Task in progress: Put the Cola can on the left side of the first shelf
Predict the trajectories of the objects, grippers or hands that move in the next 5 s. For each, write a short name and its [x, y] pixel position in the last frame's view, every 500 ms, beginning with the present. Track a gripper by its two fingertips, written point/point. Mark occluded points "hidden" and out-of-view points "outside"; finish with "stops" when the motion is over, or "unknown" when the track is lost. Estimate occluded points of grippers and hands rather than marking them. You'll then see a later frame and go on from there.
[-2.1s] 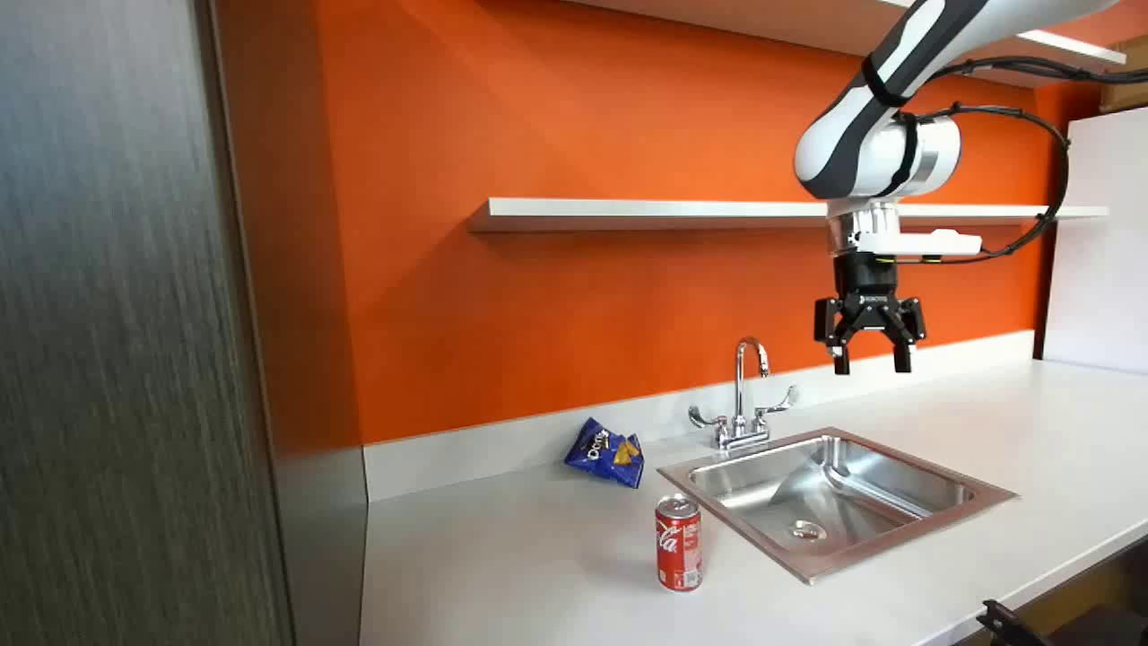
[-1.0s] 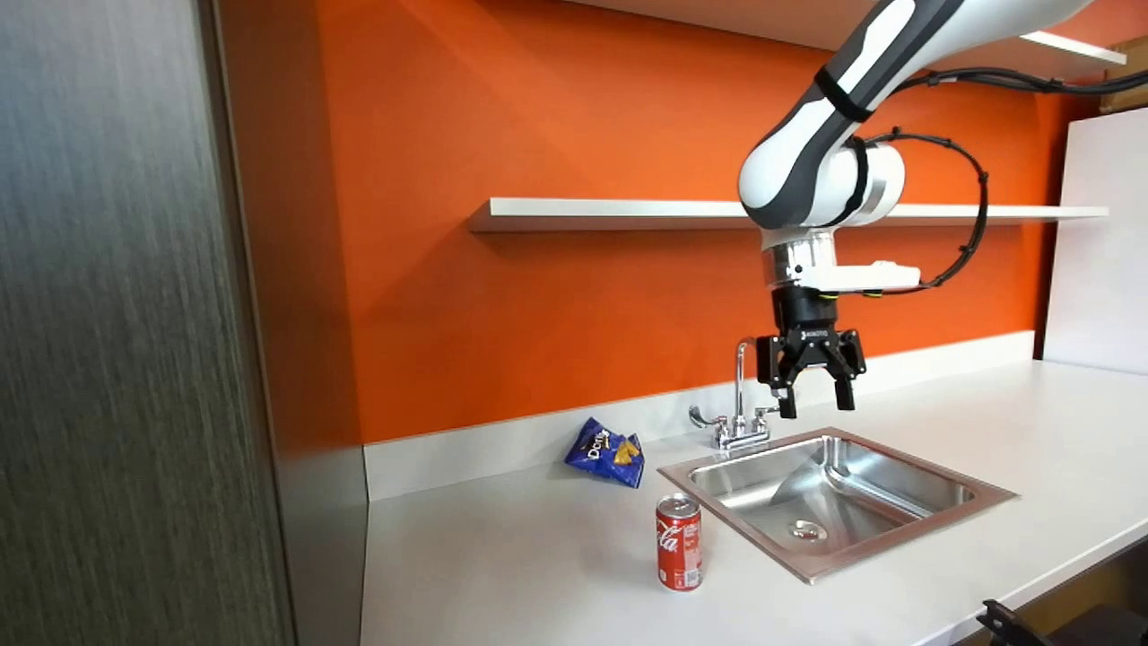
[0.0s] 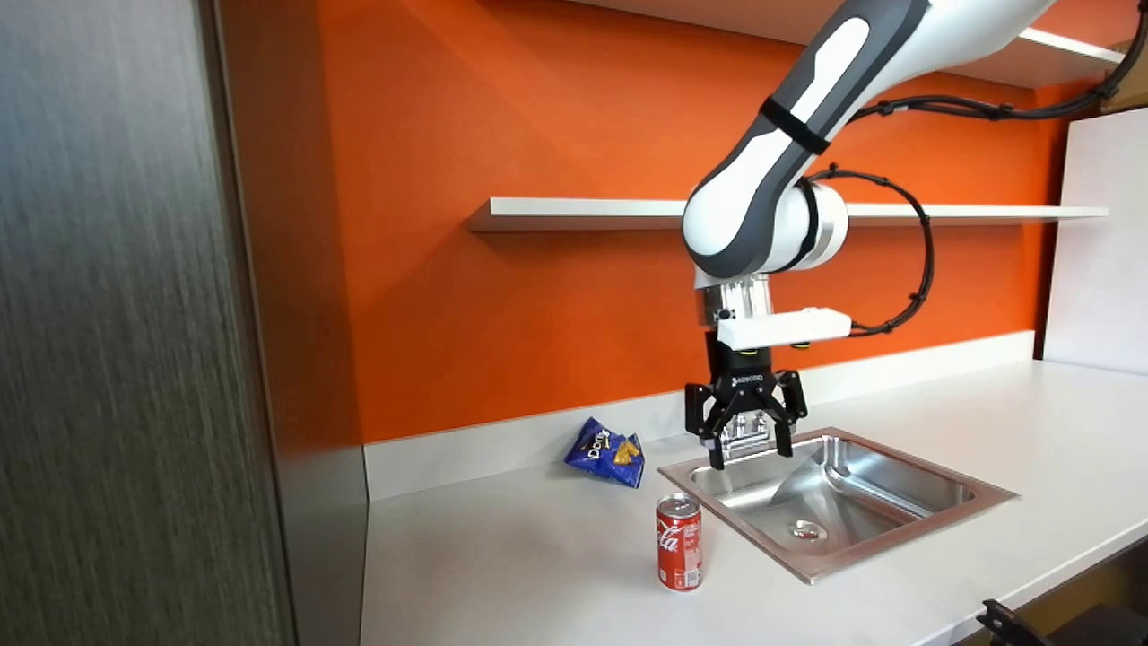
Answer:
gripper: [782, 455]/[722, 469] [793, 495]/[730, 514] [806, 513]/[742, 536] [805, 527]/[743, 552] [775, 538]/[715, 564] [743, 544]/[683, 567] [728, 555]/[667, 574] [705, 548]/[642, 555] [700, 538]/[640, 542] [704, 531]/[645, 534] [690, 535]/[650, 537]

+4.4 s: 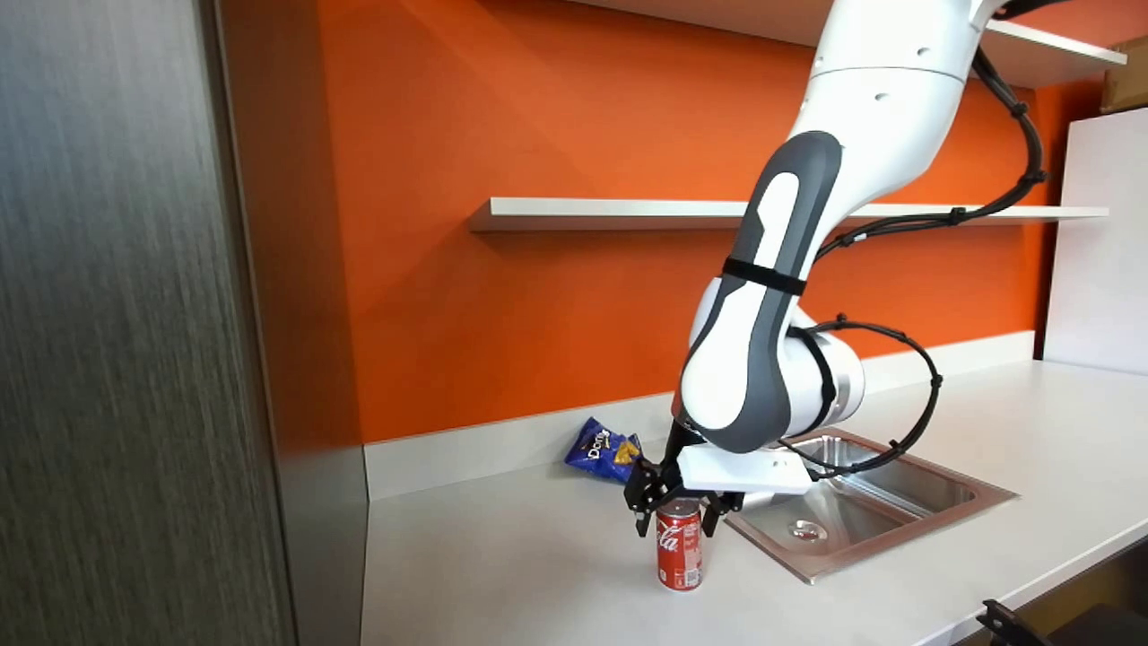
red Coca-Cola can: [678, 544] [677, 542] [676, 540] [695, 520] [709, 486] [692, 412] [676, 356] [669, 292] [665, 224] [662, 159] [652, 149]
gripper: [702, 531]/[642, 534] [692, 535]/[651, 537] [692, 534]/[652, 536] [711, 514]/[670, 515] [723, 482]/[685, 486] [708, 412]/[670, 415] [693, 355]/[651, 353] [687, 292]/[645, 286] [685, 225]/[643, 216] [681, 160]/[640, 148] [675, 136]/[635, 126]

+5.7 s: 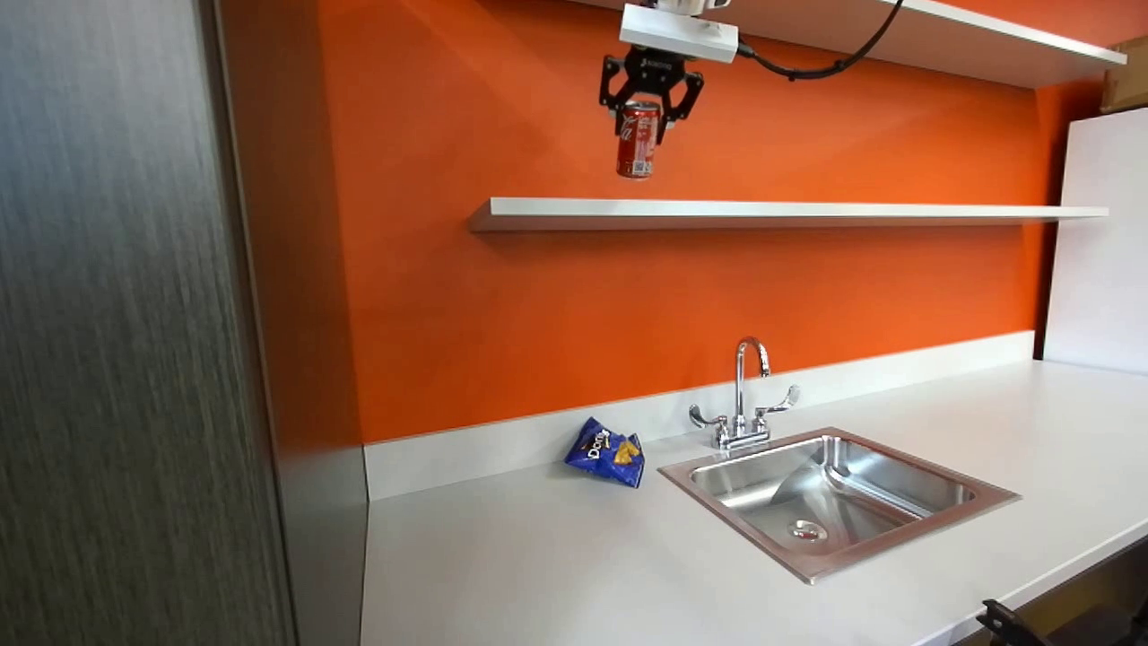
red Coca-Cola can: [637, 140] [626, 146] [616, 157] [611, 161] [608, 167] stops
gripper: [656, 141]/[618, 135] [646, 145]/[610, 141] [631, 159]/[596, 156] [628, 161]/[594, 158] [624, 169]/[591, 167] [623, 171]/[590, 169] [631, 167]/[583, 164] [633, 168]/[585, 165] [640, 167]/[591, 165] [655, 157]/[604, 155] [687, 157]/[630, 157]

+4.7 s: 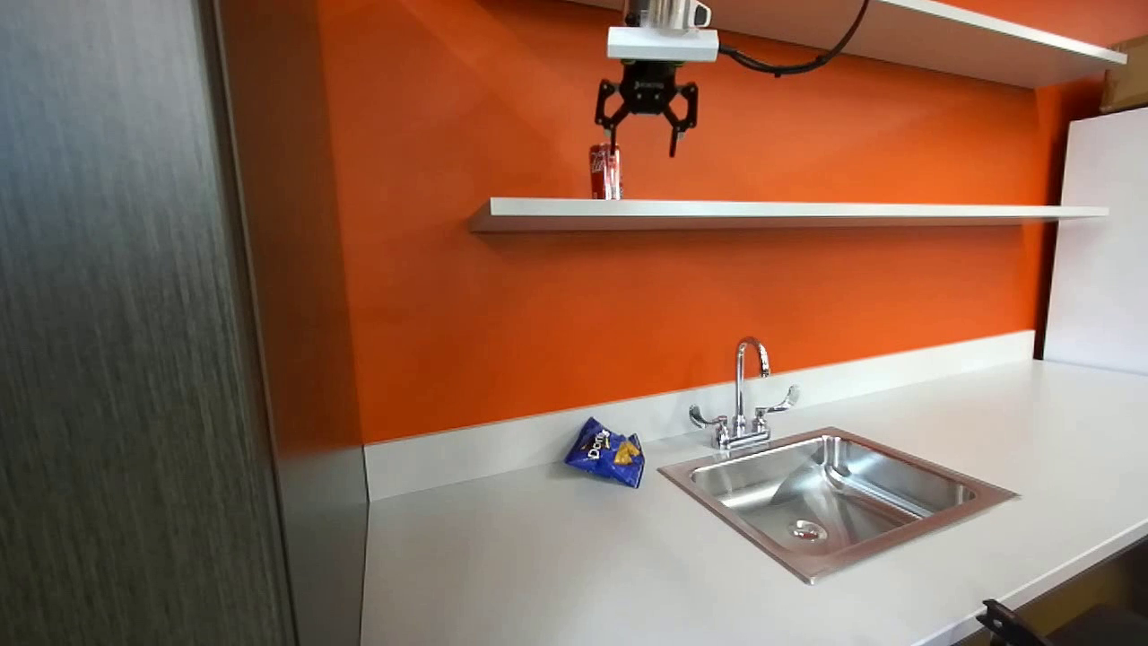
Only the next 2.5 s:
gripper: [668, 155]/[614, 154] [714, 167]/[654, 170] [788, 199]/[728, 212] [809, 257]/[755, 271] [821, 323]/[768, 336] unknown

